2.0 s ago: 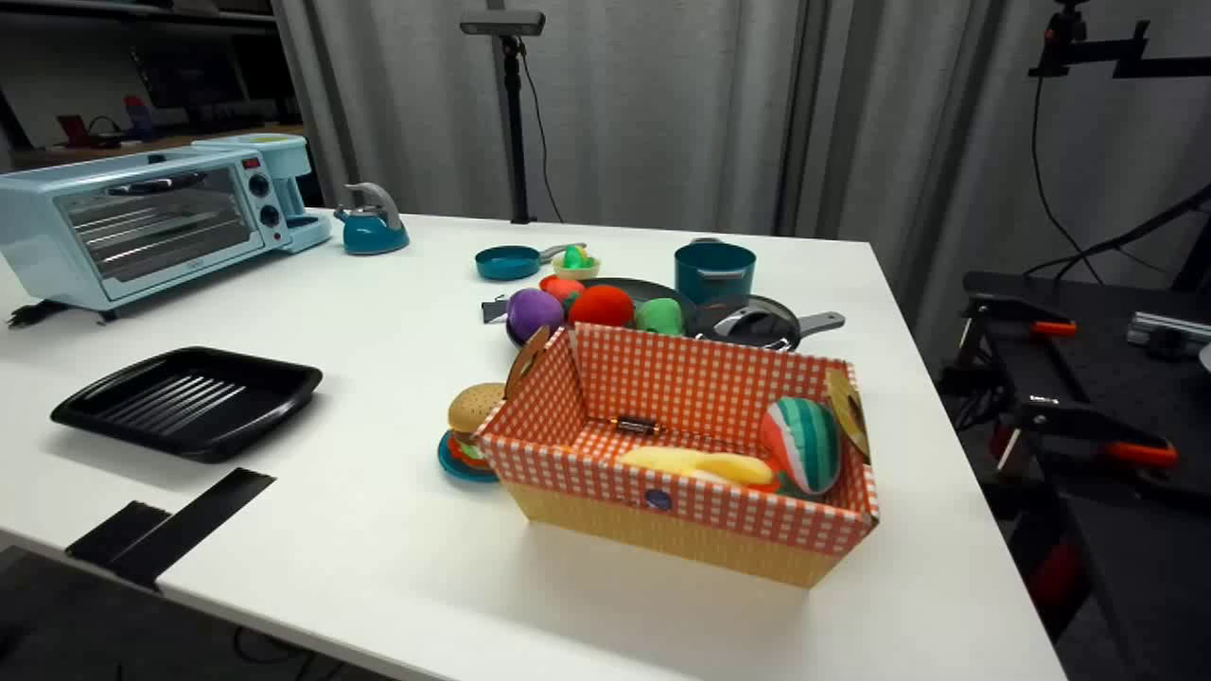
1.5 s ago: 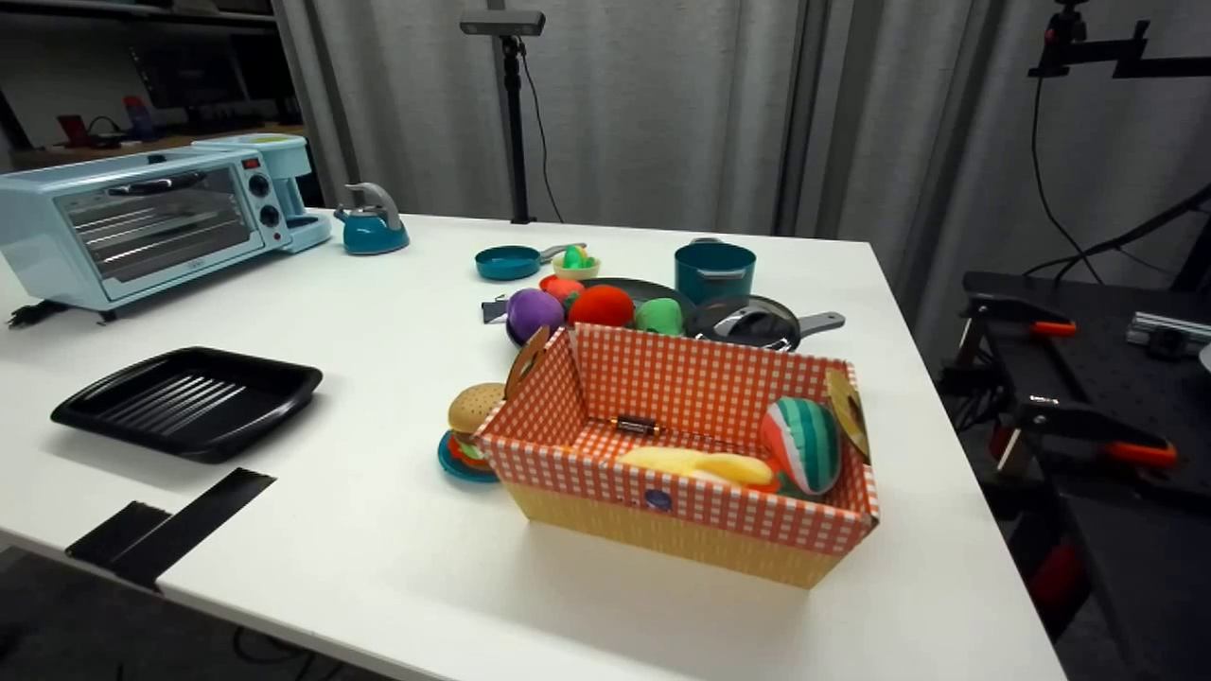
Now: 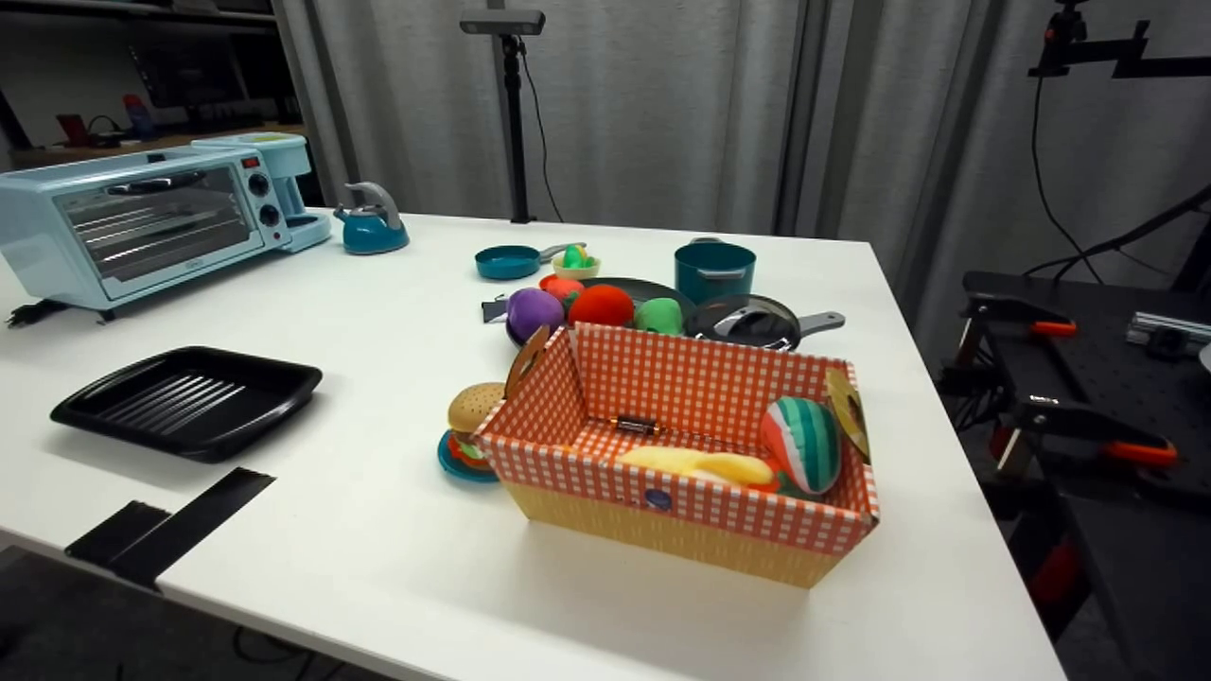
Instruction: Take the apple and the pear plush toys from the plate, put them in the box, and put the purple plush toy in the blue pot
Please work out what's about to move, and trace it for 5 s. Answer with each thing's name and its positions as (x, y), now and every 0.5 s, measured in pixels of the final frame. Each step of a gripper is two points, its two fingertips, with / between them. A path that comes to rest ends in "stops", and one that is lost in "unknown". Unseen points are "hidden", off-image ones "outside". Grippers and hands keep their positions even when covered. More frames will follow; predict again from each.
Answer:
gripper: outside outside (824, 32)/(822, 43) (771, 96)/(767, 121) (779, 106)/(777, 133) (771, 145)/(775, 179) (693, 170)/(692, 202) (635, 226)/(626, 259) (606, 248)/(591, 281) (600, 275)/(582, 307) (589, 289)/(571, 324)

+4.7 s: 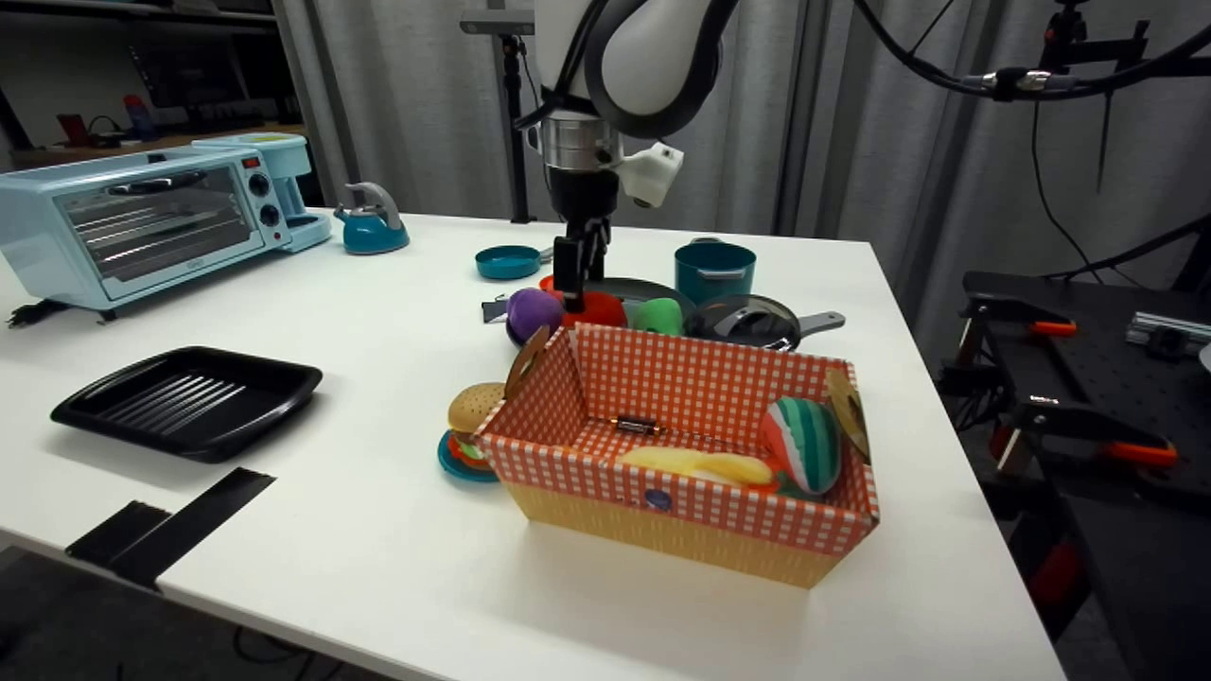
red apple plush toy: (594, 316) (593, 314) (596, 306) (602, 294) (615, 296) (632, 307) (648, 317) (650, 326) (641, 343) (608, 406) (612, 412)
gripper: (595, 280)/(577, 313) (590, 291)/(571, 325) (595, 301)/(581, 325) (598, 293)/(591, 304) (609, 250)/(602, 259) (627, 263)/(623, 274) (640, 306)/(638, 323) (643, 289)/(636, 335) (634, 276)/(627, 327) (585, 236)/(571, 283) (554, 186)/(534, 225)

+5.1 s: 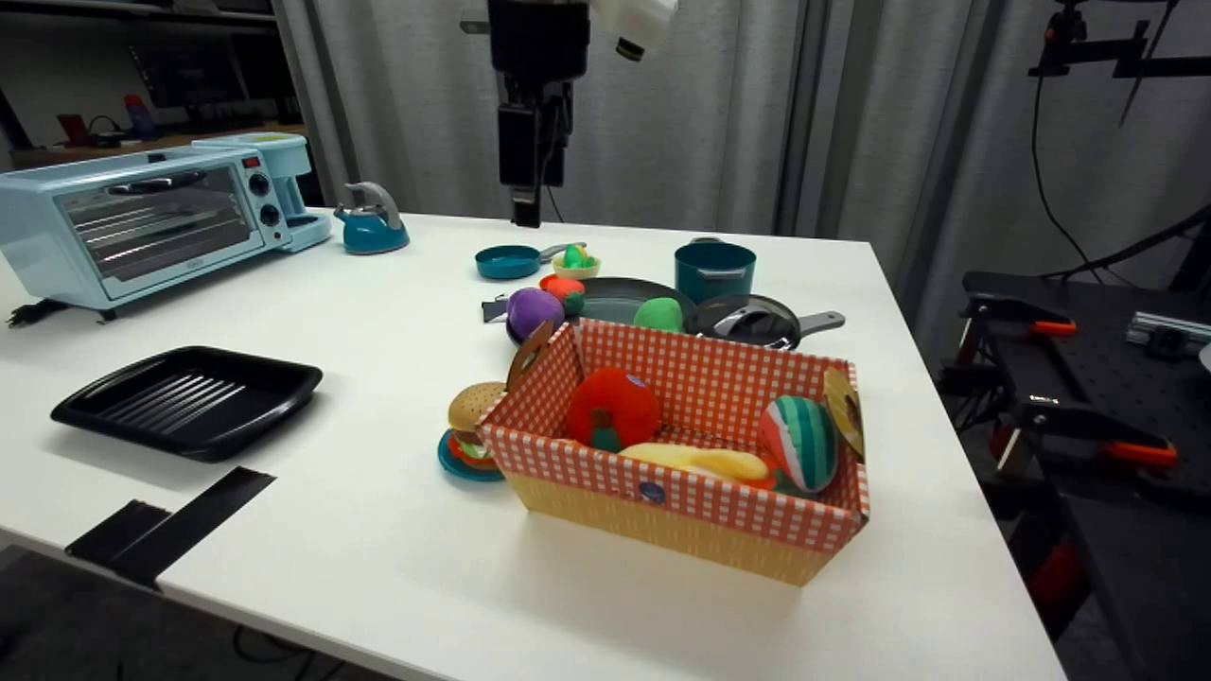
purple plush toy: (536, 314) (536, 314) (537, 313) (539, 313) (546, 311) (564, 307) (576, 304) (591, 304) (595, 301) (618, 273) (658, 230)
strawberry plush toy: (564, 297) (564, 297) (564, 297) (564, 297) (566, 296) (576, 290) (586, 287) hidden hidden hidden hidden
gripper: (551, 184)/(529, 223) (528, 216)/(496, 251) (532, 248)/(487, 281) (536, 258)/(485, 290) (574, 272)/(527, 306) (584, 270)/(538, 303) (593, 267)/(548, 299) (605, 280)/(562, 312) (596, 296)/(575, 311) (599, 268)/(588, 277) (635, 181)/(622, 189)

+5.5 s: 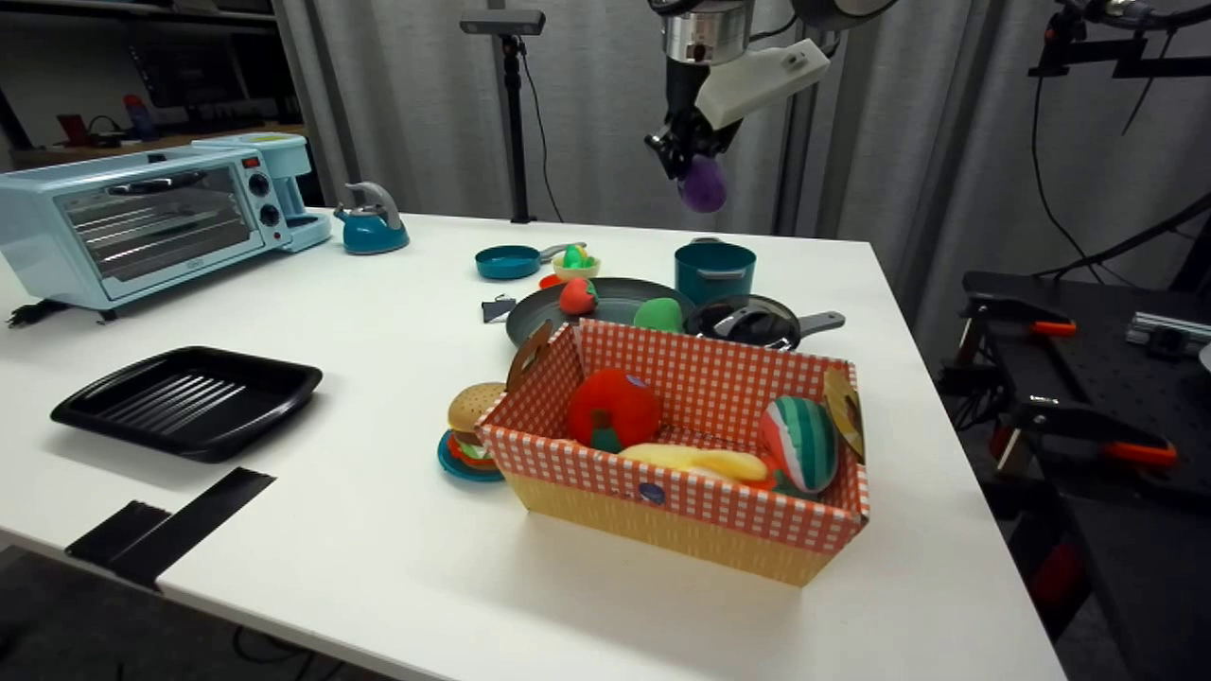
purple plush toy: (700, 183) (719, 200) (728, 227) (722, 258) stops
gripper: (695, 181)/(682, 188) (726, 201)/(714, 207) (733, 212)/(707, 226) (741, 210)/(698, 239) (732, 209)/(692, 239) (699, 218)/(661, 251) (681, 249)/(644, 285) (686, 280)/(650, 317) (682, 290)/(646, 325) (674, 291)/(637, 325) (673, 304)/(640, 335)

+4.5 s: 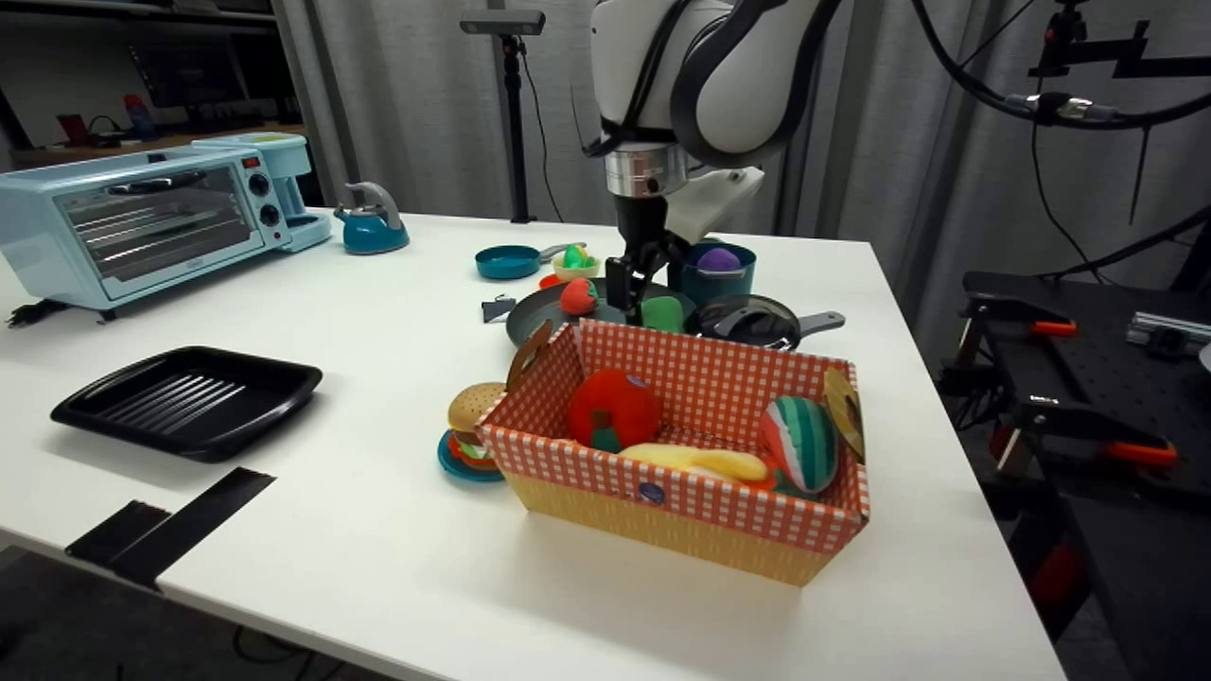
green pear plush toy: (658, 318) (664, 316) (664, 312) (648, 291) (640, 293) (633, 297) (689, 339) (743, 382) (710, 411) (700, 416) (700, 416)
gripper: (674, 290)/(637, 324) (674, 303)/(639, 335) (664, 313)/(650, 326) (647, 295)/(639, 303) (599, 251)/(590, 259) (616, 294)/(609, 304) (655, 338)/(651, 351) (719, 372)/(718, 400) (725, 323)/(734, 400) (690, 234)/(690, 299) (674, 121)/(650, 156)

